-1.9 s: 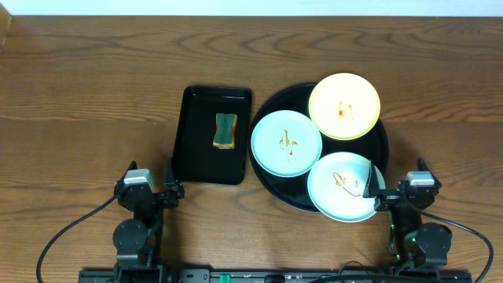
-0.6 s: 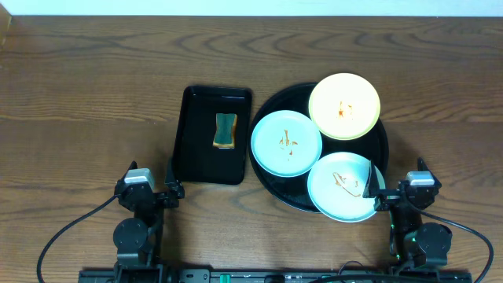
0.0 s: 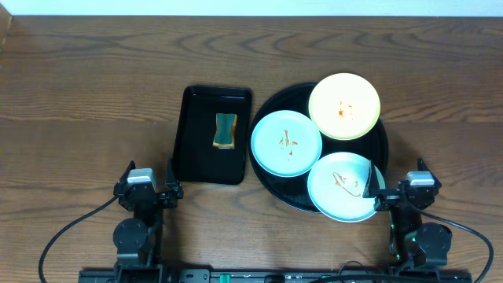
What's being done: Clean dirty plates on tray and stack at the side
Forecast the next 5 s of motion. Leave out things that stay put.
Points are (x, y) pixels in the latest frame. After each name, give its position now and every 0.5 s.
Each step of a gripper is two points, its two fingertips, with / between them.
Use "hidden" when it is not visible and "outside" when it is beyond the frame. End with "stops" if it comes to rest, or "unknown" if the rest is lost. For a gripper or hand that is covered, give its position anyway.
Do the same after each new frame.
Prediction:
robot's left gripper: (134, 163)/(169, 160) (135, 166)/(169, 163) (130, 153)/(164, 147) (146, 148)/(179, 145) (151, 130)/(183, 125) (206, 110)/(233, 113) (254, 118)/(279, 123) (273, 132)/(296, 138) (275, 133)/(296, 139) (216, 110)/(238, 113) (215, 126)/(236, 129)
robot's right gripper: (372, 161)/(417, 160) (372, 162)/(417, 161) (378, 151)/(422, 154) (366, 149)/(406, 153) (344, 130)/(376, 127) (320, 135)/(338, 132) (315, 142)/(326, 141) (320, 142)/(320, 142) stops

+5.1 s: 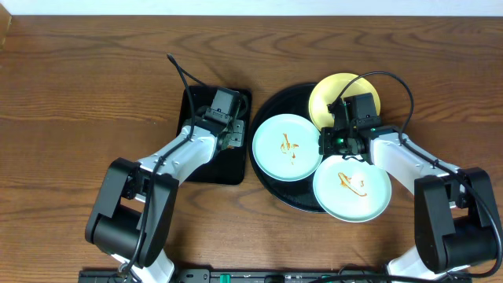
green and yellow sponge: (225, 130) (225, 130) hidden (217, 134) (218, 105) (216, 71) (213, 50) (212, 47) (212, 47) (212, 47) (214, 53)
robot's left gripper: (215, 126)/(236, 130) (223, 129)/(225, 129) (208, 123)/(210, 124) (212, 131)/(213, 131) (217, 102)/(218, 102) (213, 62)/(214, 63) (208, 48)/(210, 49) stops

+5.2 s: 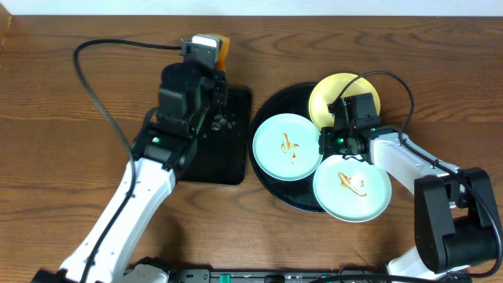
green and yellow sponge: (215, 57) (220, 92) (224, 127) (262, 118) (296, 146) (282, 145) (256, 134) (229, 123) (218, 125) stops
light blue plate: (288, 147) (288, 147) (288, 147) (288, 147) (288, 147) (288, 147) (288, 147) (288, 147) (285, 144) (291, 132) (296, 122)
robot's left gripper: (211, 60)/(213, 60) (216, 114)/(218, 114) (221, 123)/(222, 124) (256, 114)/(258, 114) (302, 149)/(303, 149) (275, 127)/(277, 128) (269, 132)/(270, 132) (221, 122)/(223, 122) (212, 122)/(213, 122) stops
robot's right gripper: (321, 141)/(321, 141) (321, 141)/(321, 141) (321, 141)/(321, 141) (321, 141)/(321, 141) (321, 141)/(321, 141) (321, 141)/(321, 141) (321, 141)/(321, 141) (320, 141)/(322, 141) (317, 137)/(317, 137) (335, 110)/(335, 110) (319, 103)/(319, 103)

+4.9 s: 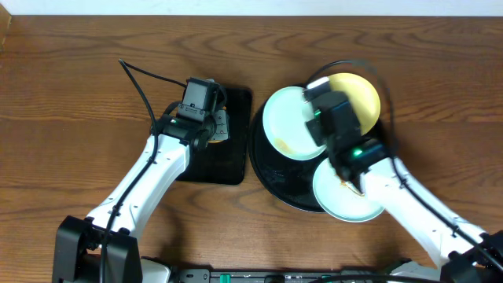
green and yellow sponge: (218, 125) (218, 125) (218, 125) (218, 125) (218, 125) (218, 125) (218, 125) (218, 125) (218, 125) (218, 125) (254, 134)
light blue plate: (296, 123) (296, 116) (342, 99) (426, 104) (425, 117) (435, 119) stops
light blue plate: (352, 187) (352, 187) (352, 187) (352, 187) (352, 187) (352, 187) (352, 187) (345, 182) (328, 170) (311, 158) (303, 158)
robot's left gripper: (211, 122)/(214, 122) (211, 122)/(214, 122) (211, 122)/(214, 122) (211, 122)/(214, 122) (211, 122)/(214, 122) (211, 122)/(214, 122) (211, 122)/(214, 122) (211, 122)/(214, 122) (211, 122)/(214, 122) (211, 122)/(214, 122) (249, 120)/(250, 120)
robot's right gripper: (325, 105)/(325, 105) (320, 99)/(320, 99) (378, 94)/(378, 94) (466, 120)/(466, 120) (454, 125)/(462, 130) (386, 165)/(397, 175) (379, 185)/(392, 194) (377, 191)/(393, 200) (378, 201)/(378, 201) (349, 167)/(349, 167) (332, 156)/(332, 156)

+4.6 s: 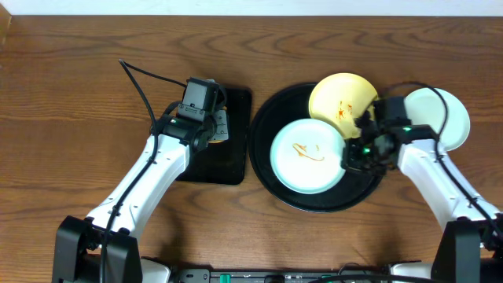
green and yellow sponge: (218, 125) (263, 136) (288, 144) (281, 148) (277, 150) hidden (220, 129) (221, 134) (222, 138) stops
light blue plate: (308, 156) (301, 159) (296, 161) (295, 162) (294, 163) (292, 159) (298, 149) (321, 141) (341, 137) (349, 147) (350, 146)
robot's left gripper: (214, 122)/(215, 122) (260, 124)/(262, 124) (311, 153)/(313, 153) (293, 152)/(294, 153) (264, 143)/(265, 144) (224, 116)/(225, 116) (217, 133)/(219, 133) (215, 136)/(225, 135) stops
robot's right gripper: (342, 161)/(342, 161) (332, 158)/(332, 158) (329, 167)/(329, 167) (328, 169)/(328, 169) (327, 168)/(327, 168) (326, 160)/(326, 160) (332, 135)/(332, 135) (356, 105)/(356, 105) (343, 101)/(343, 101) (361, 110)/(371, 108) (387, 131)/(403, 134)

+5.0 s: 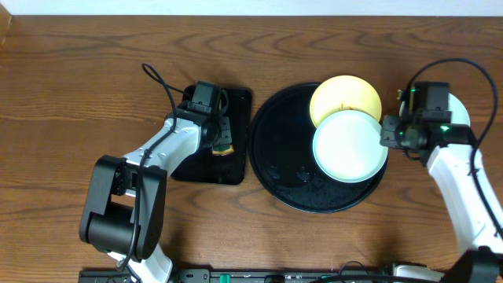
light blue plate: (351, 146) (347, 143) (344, 140) (343, 113) (322, 106) (314, 102) (343, 88) (413, 85) (440, 105) (436, 119) (436, 119)
robot's right gripper: (386, 130)/(402, 133) (385, 133)/(398, 134) (376, 141)/(376, 141) (379, 106)/(379, 106) (357, 89)/(357, 89) (346, 84)/(346, 84) (382, 83)/(382, 83) (451, 105)/(451, 105) (470, 116)/(477, 125) (404, 107)/(418, 115) (374, 103)/(387, 106)

